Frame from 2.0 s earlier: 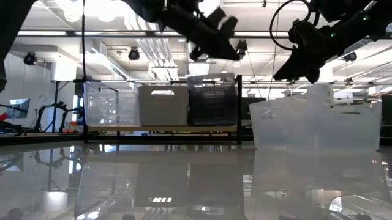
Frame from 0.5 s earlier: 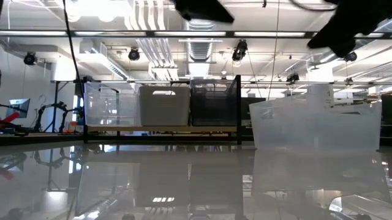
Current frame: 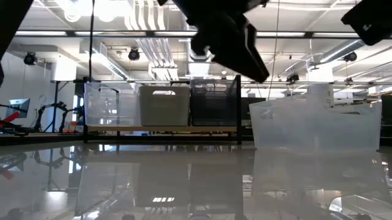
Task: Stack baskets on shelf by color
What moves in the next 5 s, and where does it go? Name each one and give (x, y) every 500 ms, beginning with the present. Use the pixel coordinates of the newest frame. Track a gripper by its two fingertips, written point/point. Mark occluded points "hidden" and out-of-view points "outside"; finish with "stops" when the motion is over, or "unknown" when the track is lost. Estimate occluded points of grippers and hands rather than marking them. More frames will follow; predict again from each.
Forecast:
frosted white plastic basket: (316, 123) (300, 123) (270, 112) (229, 73) (148, 16) (123, 65) (122, 72) (121, 79) (120, 84) stops
gray plastic basket: (165, 106) (165, 106) (165, 106) (165, 106) (165, 106) (165, 106) (168, 106) (171, 106) stops
robot's left gripper: (265, 74)/(262, 77) (279, 118)/(274, 129) (285, 117)/(285, 117) (266, 15)/(266, 15) outside (132, 66)/(132, 66) (128, 72)/(128, 72) (128, 73)/(128, 73) (131, 69)/(130, 68) (134, 76)/(134, 76) (134, 82)/(134, 82)
robot's right gripper: (355, 29)/(355, 29) (360, 50)/(360, 50) (361, 48)/(361, 48) (362, 48)/(362, 48) (360, 55)/(360, 55) (359, 62)/(359, 62) (359, 61)/(359, 61) (356, 56)/(356, 56) (356, 53)/(356, 53) (352, 52)/(352, 52) (352, 52)/(352, 52)

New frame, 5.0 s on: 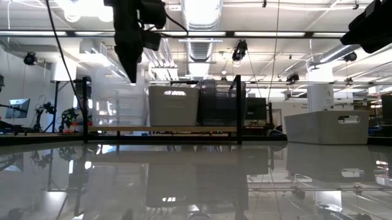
frosted white plastic basket: (119, 86) (120, 93) (120, 96) (120, 96) (119, 86) (116, 98) stops
robot's left gripper: (134, 82)/(134, 82) (136, 83)/(135, 82) (126, 70)/(127, 67) (114, 84)/(114, 84) (114, 70)/(114, 70) (112, 80)/(112, 80) (105, 64)/(107, 64) (105, 78)/(105, 79) (118, 76)/(118, 76) (153, 54)/(153, 54) (154, 40)/(154, 40)
robot's right gripper: (352, 52)/(352, 52) (352, 52)/(352, 52) (352, 52)/(352, 52) (352, 51)/(352, 51) (352, 51)/(352, 51) (352, 51)/(352, 51) (352, 51)/(352, 51) (350, 50)/(350, 50) (350, 50)/(350, 50) (295, 76)/(295, 76) (257, 104)/(257, 104)

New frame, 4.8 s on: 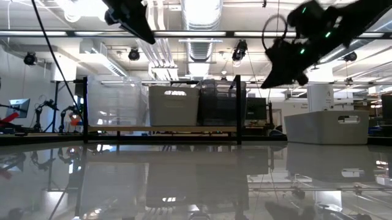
gray plastic basket: (327, 127) (327, 127) (327, 127) (327, 127) (327, 127) (327, 127) (330, 124) (282, 107) (158, 117) (147, 121) (140, 123)
gray plastic basket: (173, 106) (173, 106) (164, 106) stops
nested black translucent baskets: (221, 103) (221, 103) (213, 103) stops
robot's left gripper: (155, 44)/(155, 44) (155, 40)/(155, 40) (155, 39)/(155, 39) (154, 40)/(154, 40) (158, 63)/(158, 63) (159, 63)/(159, 63) (140, 41)/(140, 41) outside outside outside (149, 62)/(148, 54)
robot's right gripper: (263, 91)/(263, 91) (244, 117)/(244, 117) (238, 107)/(238, 107) (292, 85)/(292, 85) (322, 97)/(320, 97) (323, 126)/(318, 124) (317, 136)/(317, 136) (255, 75)/(255, 75) (102, 83)/(106, 86) (201, 62)/(202, 66) (330, 67)/(320, 73)

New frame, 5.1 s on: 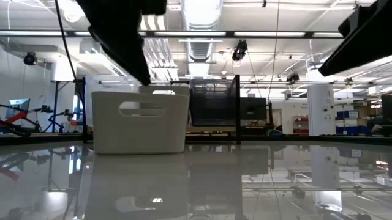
gray plastic basket: (140, 123) (141, 123) (147, 94) (157, 46) (160, 55) (163, 64) (165, 73) (165, 84) (165, 94) (165, 98) (163, 98)
robot's left gripper: (147, 80)/(145, 74) (142, 131)/(143, 134) (148, 103)/(148, 103) outside outside (165, 53)/(165, 53) (168, 61)/(168, 61) (166, 73)/(166, 73) (161, 73)/(161, 71) (157, 32)/(159, 31) (154, 22)/(157, 16)
robot's right gripper: (332, 80)/(324, 85) (333, 104)/(329, 105) (337, 105)/(333, 106) (355, 103)/(348, 105) (356, 102)/(350, 104) (357, 99)/(350, 101) (357, 98)/(350, 100) (356, 93)/(349, 96) (325, 81)/(323, 82) (267, 99)/(267, 99) (240, 105)/(240, 105)

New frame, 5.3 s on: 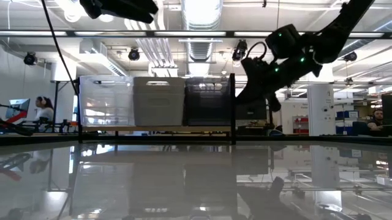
robot's left gripper: (152, 21)/(156, 13) (141, 7)/outside (125, 19)/(123, 5) (109, 51)/(104, 40) (106, 68)/(100, 62) (106, 75)/(101, 67) stops
robot's right gripper: (233, 106)/(233, 106) (282, 71)/(282, 71) (339, 54)/(339, 54) (348, 45)/(348, 45) (331, 55)/(331, 55) (313, 69)/(313, 69) (302, 87)/(302, 87) stops

